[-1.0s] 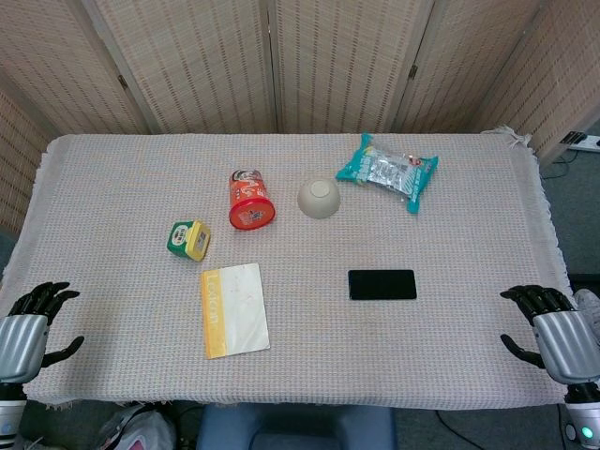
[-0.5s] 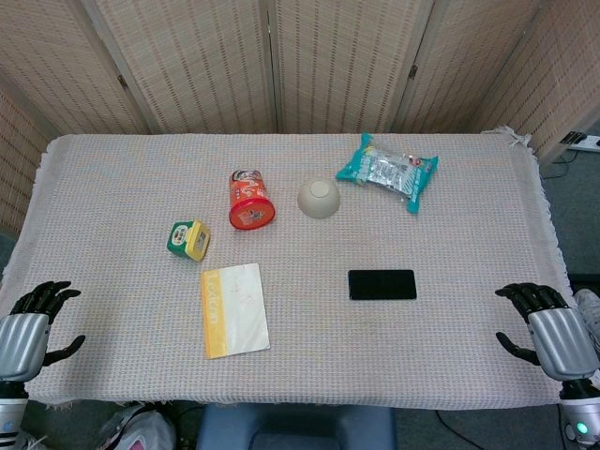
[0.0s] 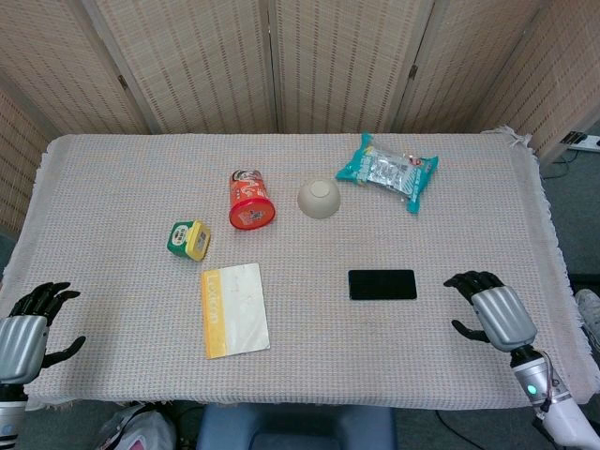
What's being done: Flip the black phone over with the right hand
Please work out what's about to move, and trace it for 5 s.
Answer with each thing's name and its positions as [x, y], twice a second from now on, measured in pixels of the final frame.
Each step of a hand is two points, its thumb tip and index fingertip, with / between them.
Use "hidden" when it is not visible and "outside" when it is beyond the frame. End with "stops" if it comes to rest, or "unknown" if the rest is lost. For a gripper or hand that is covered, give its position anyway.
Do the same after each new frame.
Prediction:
black phone with blue back: [382, 285] [382, 285] [382, 285] [382, 285] [381, 282] [380, 280] [382, 276] [376, 293] [375, 297] [374, 278] [379, 264]
left hand: [83, 338]/[80, 293] [73, 341]/[67, 296] [73, 340]/[67, 295] [72, 339]/[67, 295] [70, 340]/[64, 295] [68, 339]/[62, 295] stops
right hand: [453, 323]/[444, 284] [406, 305]/[385, 280] [393, 303]/[377, 272] [386, 303]/[370, 271] [382, 299]/[368, 268] [380, 296]/[367, 265] [382, 292]/[368, 262] [381, 308]/[363, 278] [380, 312]/[358, 280] [377, 288]/[359, 264] [390, 267]/[376, 245]

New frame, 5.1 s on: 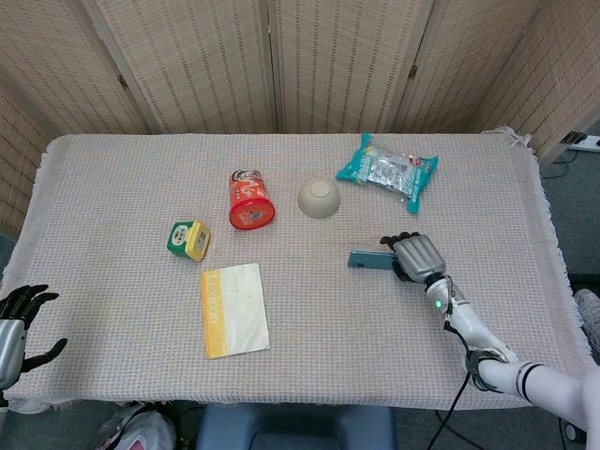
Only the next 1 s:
right hand: [394, 262]/[381, 241] [397, 254]/[384, 233] [432, 268]/[418, 239]

